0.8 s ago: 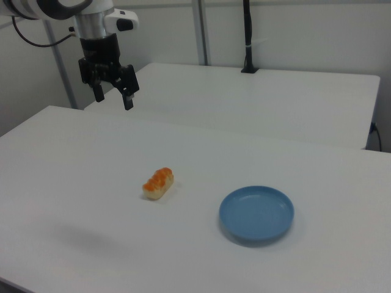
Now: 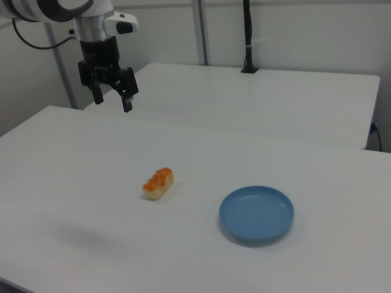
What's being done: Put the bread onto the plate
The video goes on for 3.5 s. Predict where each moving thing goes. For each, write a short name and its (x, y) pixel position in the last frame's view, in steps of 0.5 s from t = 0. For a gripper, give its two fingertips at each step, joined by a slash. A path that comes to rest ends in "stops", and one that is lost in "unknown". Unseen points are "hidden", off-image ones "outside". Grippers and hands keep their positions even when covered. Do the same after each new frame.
orange-topped bread roll: (158, 183) (158, 183) (158, 183) (158, 183) (163, 181) (194, 175) (228, 193) (249, 204)
gripper: (128, 110)/(102, 103) (144, 114)/(119, 107) (164, 147)/(141, 141) (165, 178)/(145, 174) (160, 178)/(157, 178) (202, 167)/(199, 167) (253, 192)/(250, 192) (261, 192)/(242, 188)

